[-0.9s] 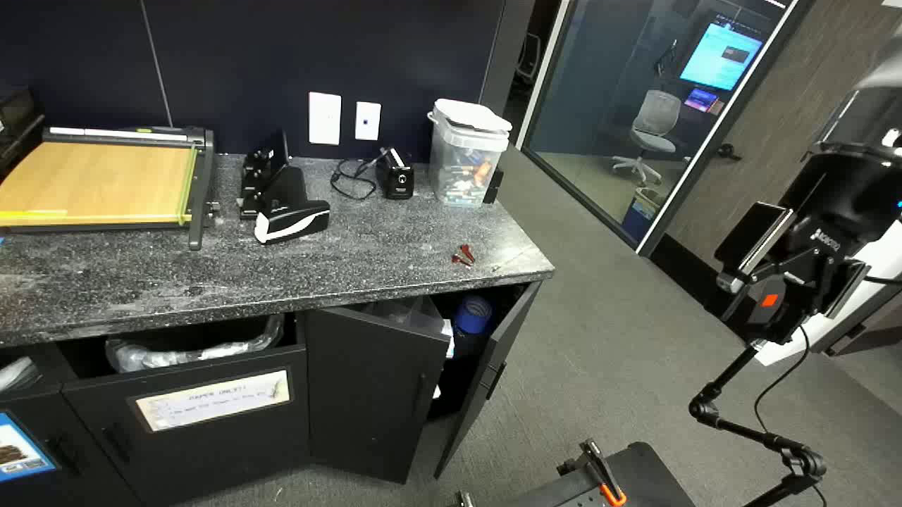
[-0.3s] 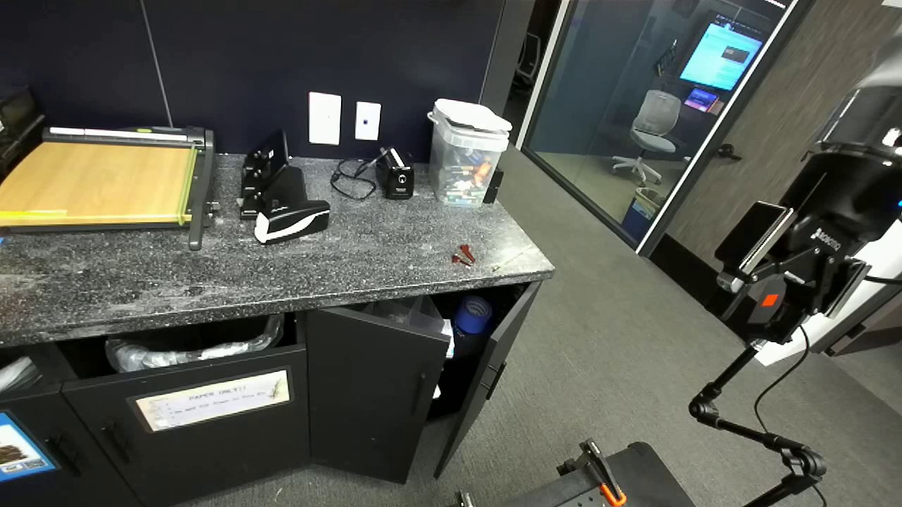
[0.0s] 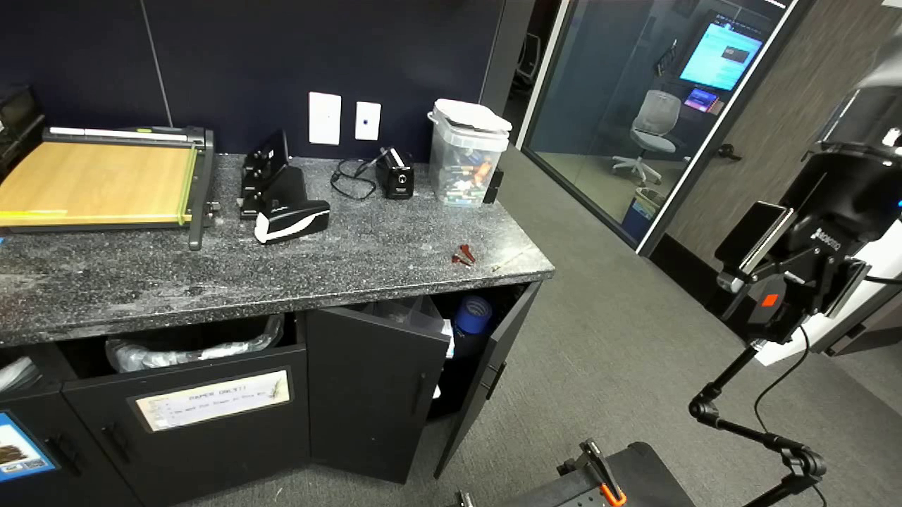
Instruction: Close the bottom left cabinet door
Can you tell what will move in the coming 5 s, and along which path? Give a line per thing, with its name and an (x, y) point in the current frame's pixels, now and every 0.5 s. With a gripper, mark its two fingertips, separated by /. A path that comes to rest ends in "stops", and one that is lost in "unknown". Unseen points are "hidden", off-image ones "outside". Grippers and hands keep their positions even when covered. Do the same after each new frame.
black cabinet door: (369, 394) (369, 394) (369, 394) (369, 394) (369, 394) (369, 394) (369, 394) (369, 393) (369, 389) (368, 382) (364, 377)
gripper: (773, 338)/(719, 315) (773, 338)/(719, 315) (720, 345)/(663, 329) (597, 360)/(541, 351) (539, 368)/(489, 360) (492, 378)/(450, 373) (454, 387)/(415, 384) (436, 394)/(399, 392) (434, 383)/(414, 382) (431, 357)/(424, 357) (429, 336)/(423, 335)

